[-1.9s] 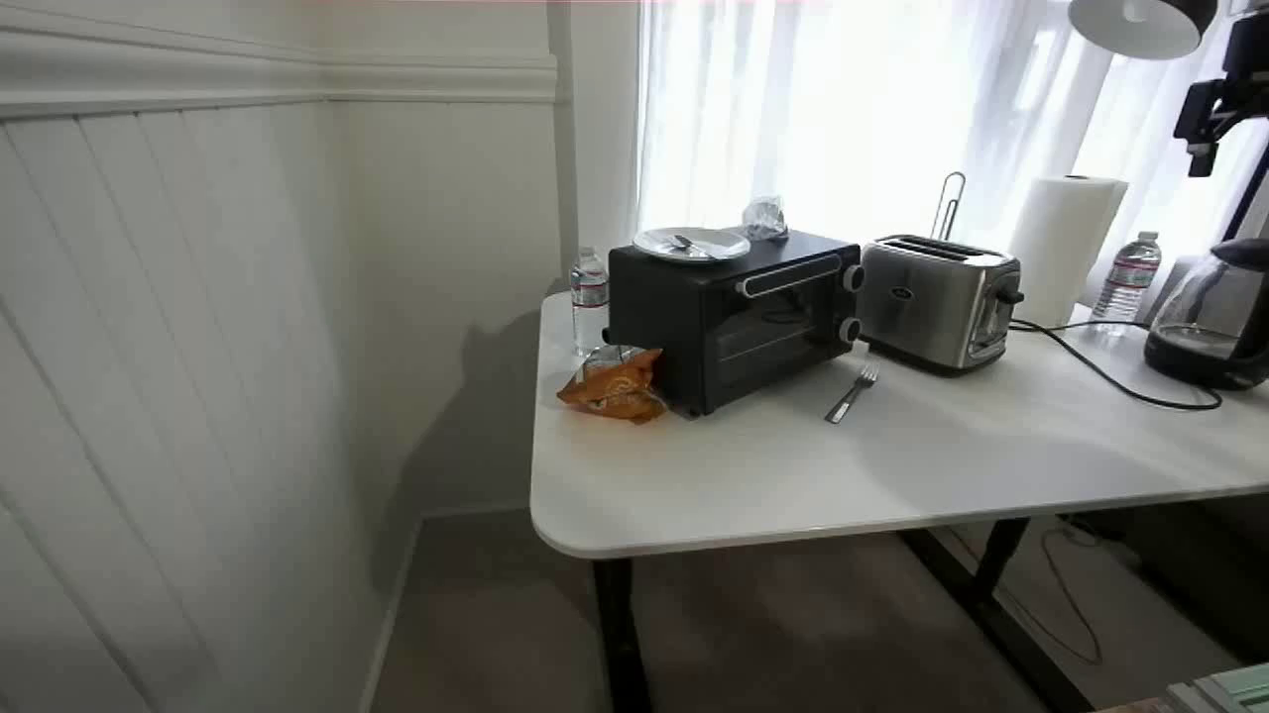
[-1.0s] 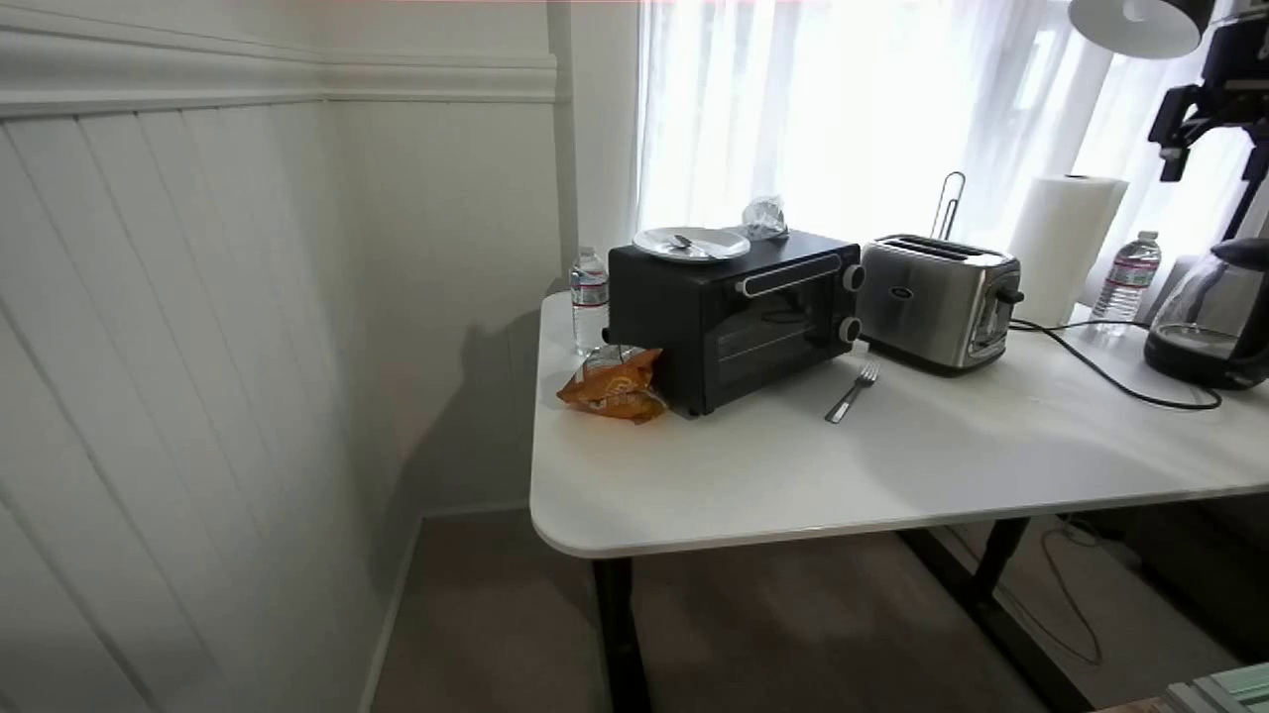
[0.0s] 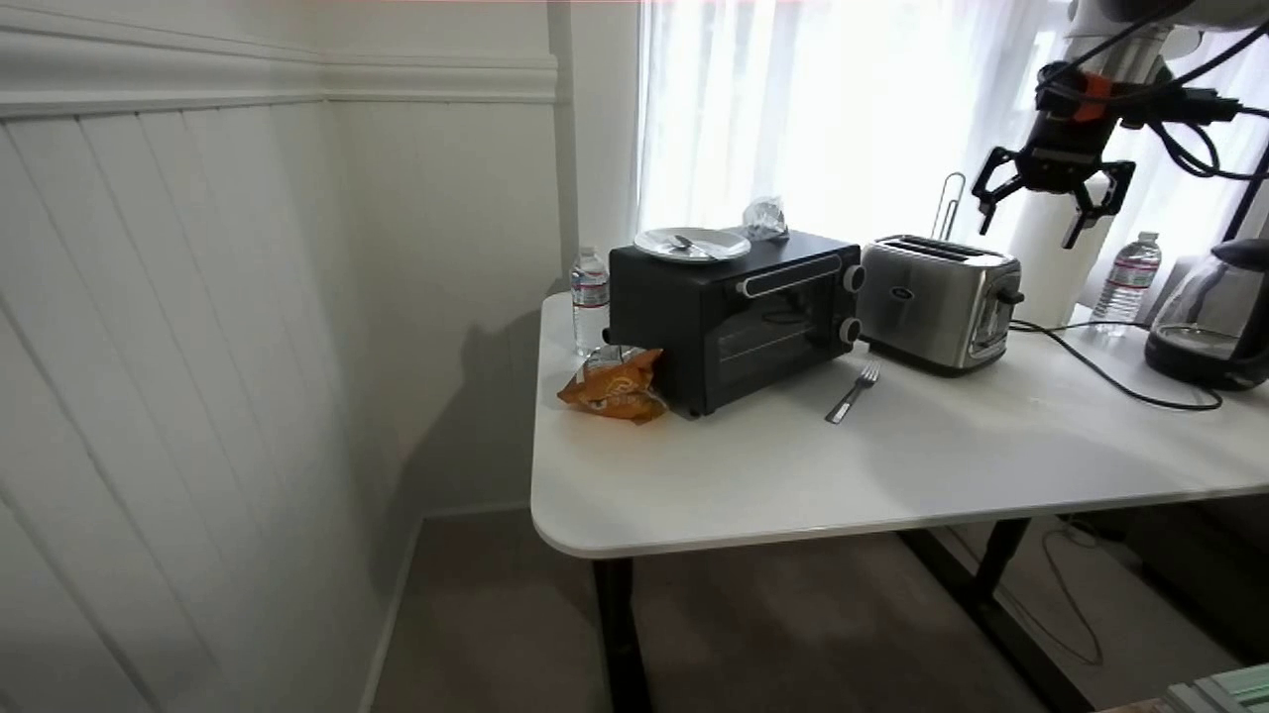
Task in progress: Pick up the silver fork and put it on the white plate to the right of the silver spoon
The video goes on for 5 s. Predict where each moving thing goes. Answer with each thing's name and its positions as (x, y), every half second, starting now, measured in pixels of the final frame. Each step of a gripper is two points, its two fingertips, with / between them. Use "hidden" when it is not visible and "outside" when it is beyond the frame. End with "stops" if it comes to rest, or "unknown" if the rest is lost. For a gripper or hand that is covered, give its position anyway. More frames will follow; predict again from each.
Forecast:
gripper: (1064, 247)/(986, 235) (1052, 272)/(972, 264) (1048, 280)/(967, 272) (1002, 321)/(926, 308) (963, 348)/(893, 332) (947, 370)/(882, 353) (915, 380)/(854, 363) (900, 387)/(846, 372) (886, 394)/(843, 380) (882, 401)/(843, 388) (873, 399)/(851, 392)

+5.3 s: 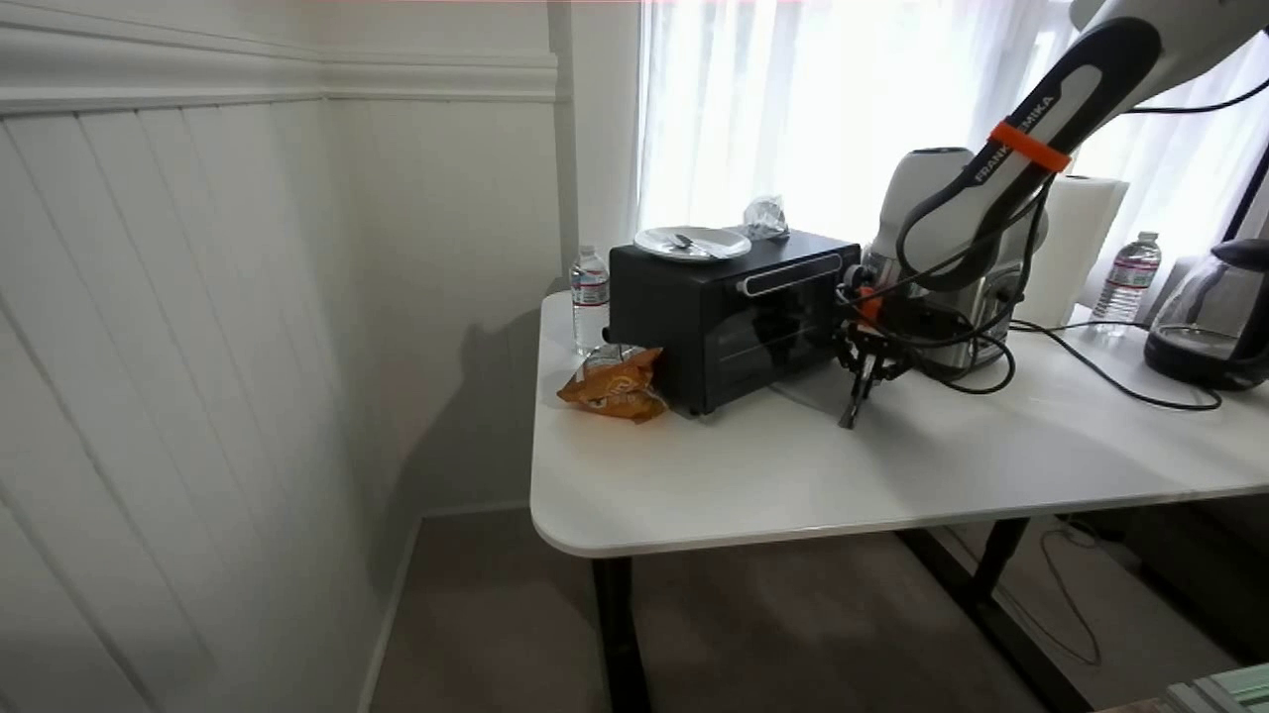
silver fork: (859, 396) (881, 349) (903, 302) (896, 255) (836, 223) (795, 231) (781, 232) (772, 230) (762, 228) (741, 232) (728, 236)
gripper: (863, 396)/(856, 394) (876, 384)/(869, 383) (909, 325)/(900, 325) (894, 251)/(884, 252) (832, 216)/(824, 218) (780, 233)/(773, 234) (782, 232)/(774, 233) (776, 231)/(769, 232) (758, 228)/(751, 229) (736, 235)/(730, 235) (724, 238)/(718, 239)

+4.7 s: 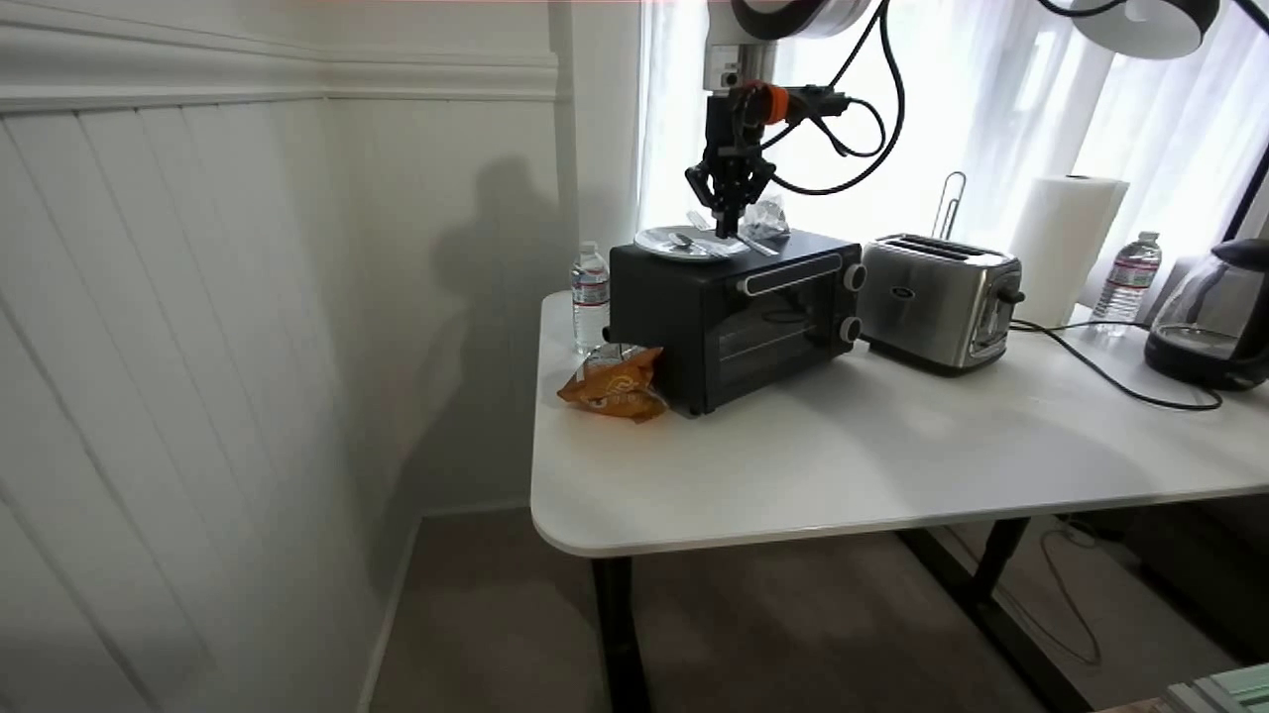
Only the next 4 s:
gripper: (730, 236)/(723, 237) (721, 241)/(715, 242) (721, 243)/(715, 245) (723, 244)/(711, 246) (729, 230)/(698, 236) (738, 183)/(686, 193) (732, 136)/(674, 149) (730, 82)/(670, 90) (793, 73)/(737, 74)

